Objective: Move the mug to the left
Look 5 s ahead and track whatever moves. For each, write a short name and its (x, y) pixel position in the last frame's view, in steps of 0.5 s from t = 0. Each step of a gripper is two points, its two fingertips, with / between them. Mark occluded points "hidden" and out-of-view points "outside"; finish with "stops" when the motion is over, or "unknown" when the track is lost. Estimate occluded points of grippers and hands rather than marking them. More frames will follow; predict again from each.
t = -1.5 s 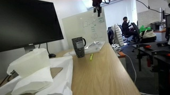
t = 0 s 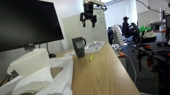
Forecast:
black and white speckled mug: (79, 47) (79, 47) (79, 47) (79, 47) (78, 47) (77, 46) (77, 42) (82, 42) (87, 47) (88, 50) (87, 51)
gripper: (93, 28)/(85, 27) (90, 34)/(81, 34) (87, 39)/(77, 39) (86, 43)/(79, 43) (83, 44)/(82, 44) (82, 43)/(81, 44) (81, 37)/(80, 37) (84, 39)/(84, 39) (88, 41)/(88, 42) (88, 45)/(88, 45) (87, 44)/(86, 45)

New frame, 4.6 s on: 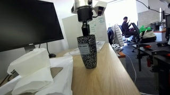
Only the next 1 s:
gripper: (88, 45)/(88, 46) (86, 43)/(86, 44) (86, 33)/(84, 32)

